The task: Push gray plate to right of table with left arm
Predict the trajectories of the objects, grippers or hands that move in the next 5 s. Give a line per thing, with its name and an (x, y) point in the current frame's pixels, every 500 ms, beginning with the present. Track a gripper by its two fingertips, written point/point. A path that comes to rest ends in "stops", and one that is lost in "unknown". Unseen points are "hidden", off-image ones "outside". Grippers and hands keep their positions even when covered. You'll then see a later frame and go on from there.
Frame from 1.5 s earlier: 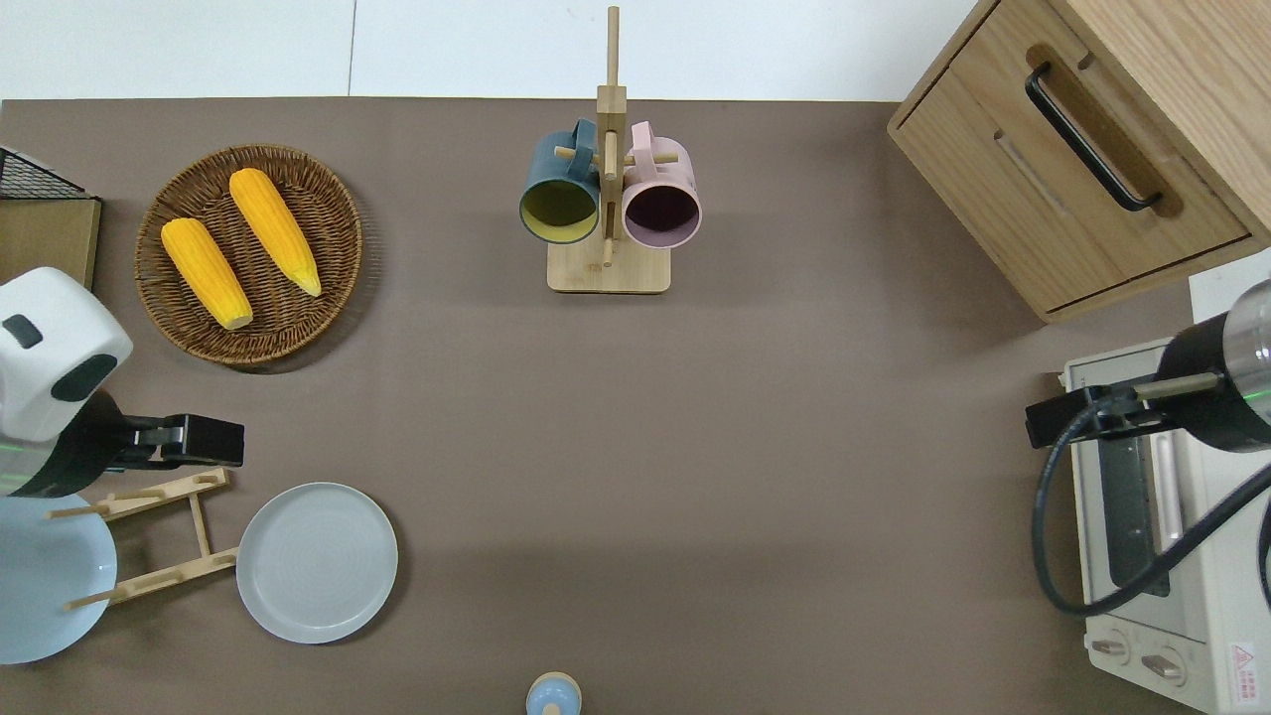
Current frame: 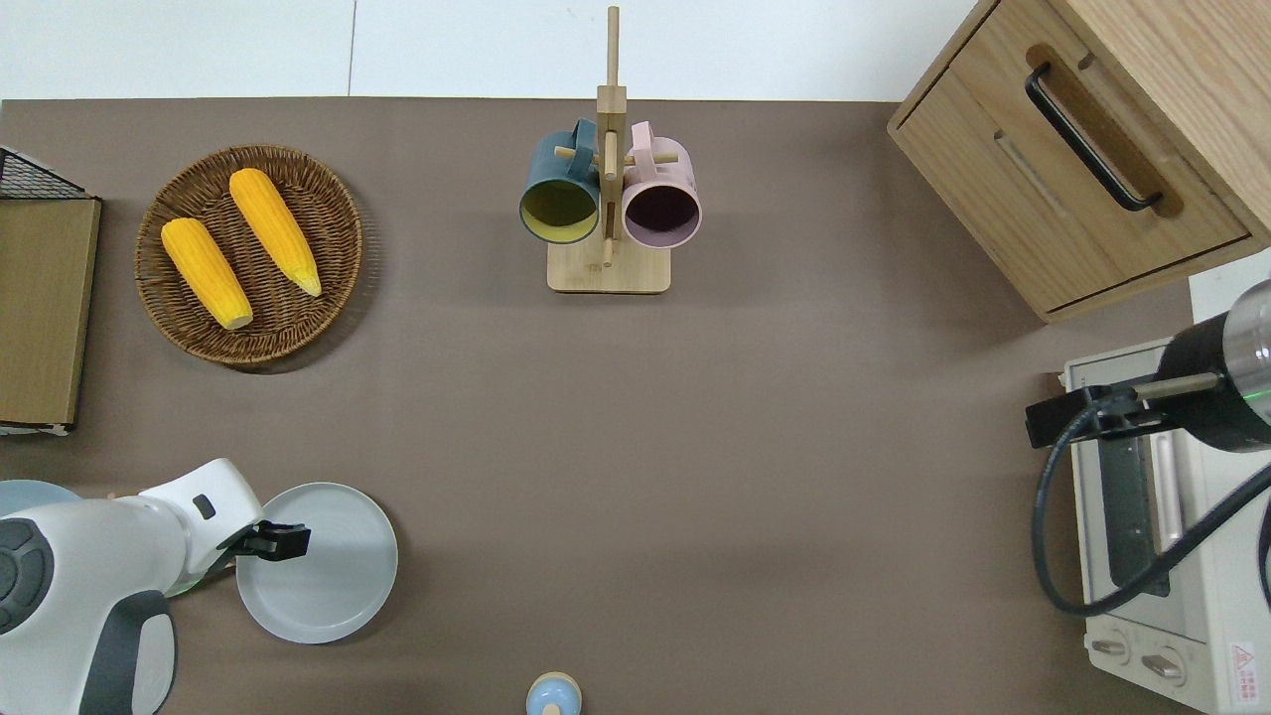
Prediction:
gray plate: (318, 562) (318, 562) (318, 562) (320, 562) (325, 559) (326, 558) (326, 558) (355, 545) (404, 524) (456, 506) (523, 503)
robot's left gripper: (296, 532)/(219, 521) (312, 523)/(240, 510) (305, 523)/(237, 510) (277, 518)/(264, 515) (275, 518)/(266, 516) (274, 520)/(268, 519) (274, 520)/(268, 519) (279, 521)/(273, 520) (330, 512)/(325, 512) (385, 509)/(380, 509) (453, 511)/(448, 512)

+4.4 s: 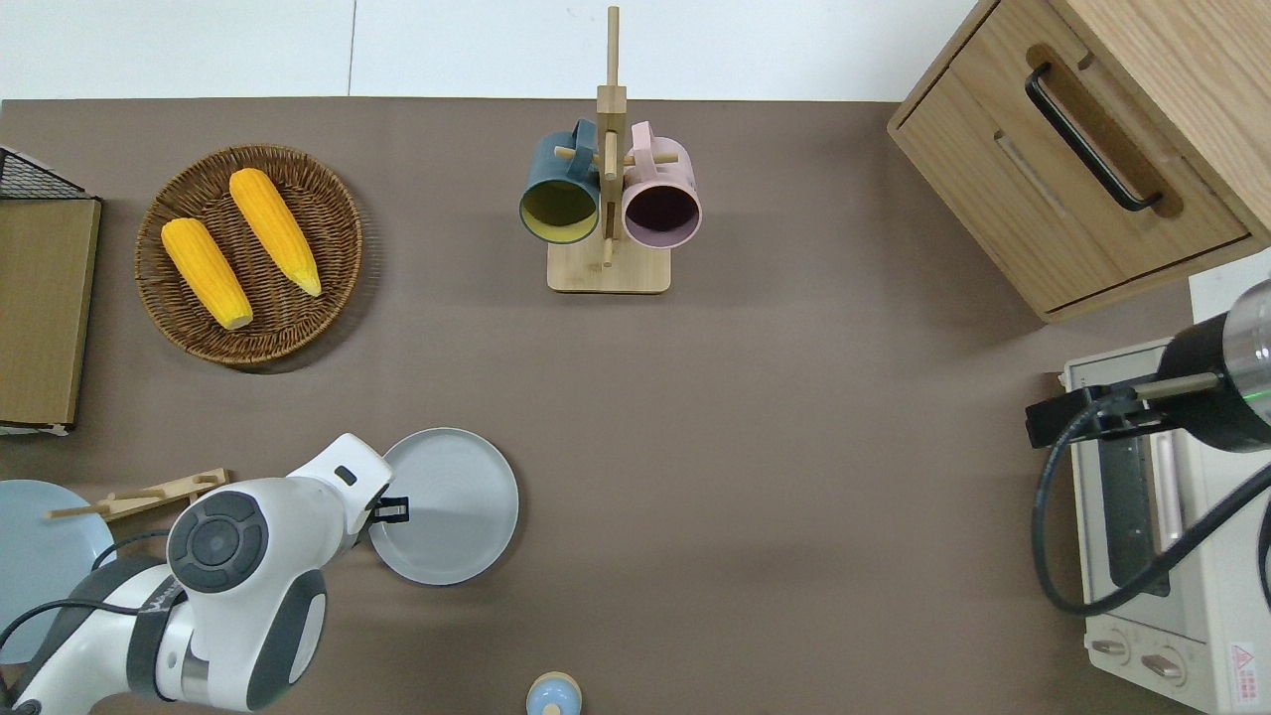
gray plate: (443, 506) (509, 503) (580, 505) (653, 501) (702, 498) (716, 496) (729, 495) stops
robot's left gripper: (376, 508)/(371, 509) (440, 511)/(435, 512) (514, 520)/(509, 521) (588, 523)/(585, 524) (650, 524)/(647, 525) (662, 521)/(657, 523) (681, 507)/(632, 525) (643, 486)/(567, 500) (499, 483)/(408, 485) (326, 472)/(219, 474) (221, 447)/(100, 451)

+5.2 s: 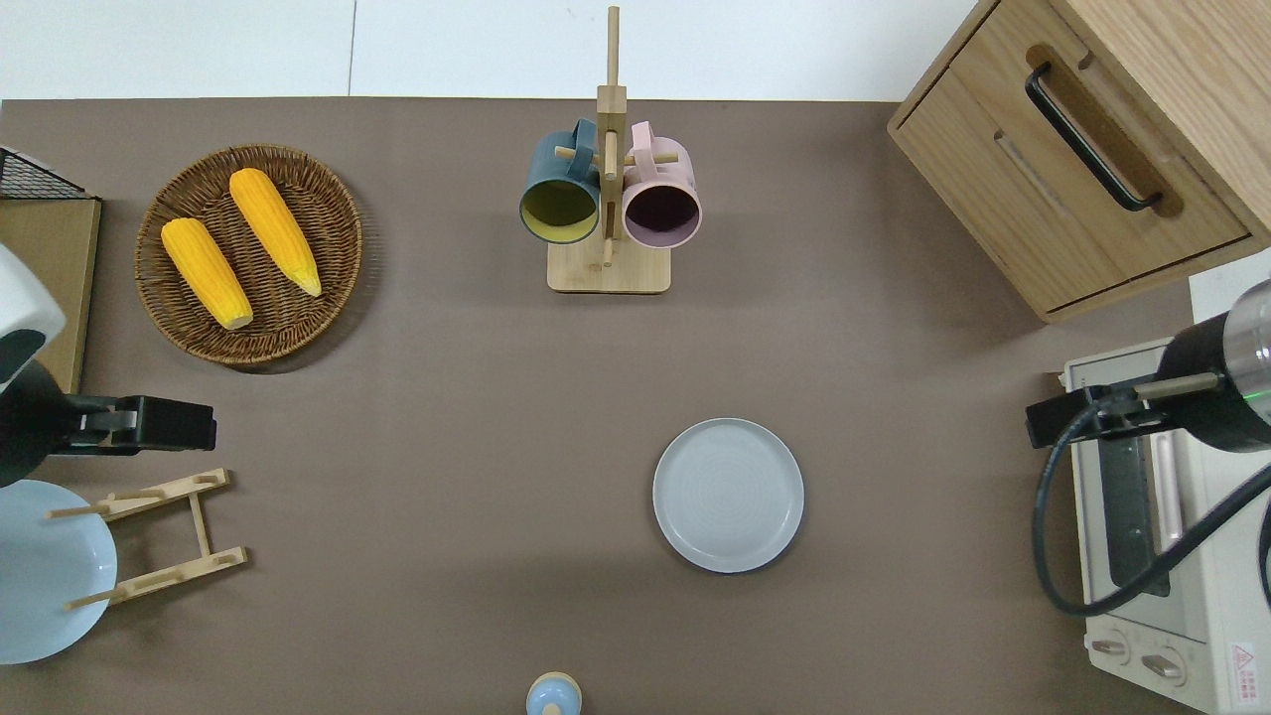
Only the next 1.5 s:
robot's left gripper: (211, 438)/(88, 442) (219, 409)/(100, 413) (204, 405)/(85, 411) (215, 406)/(97, 410)

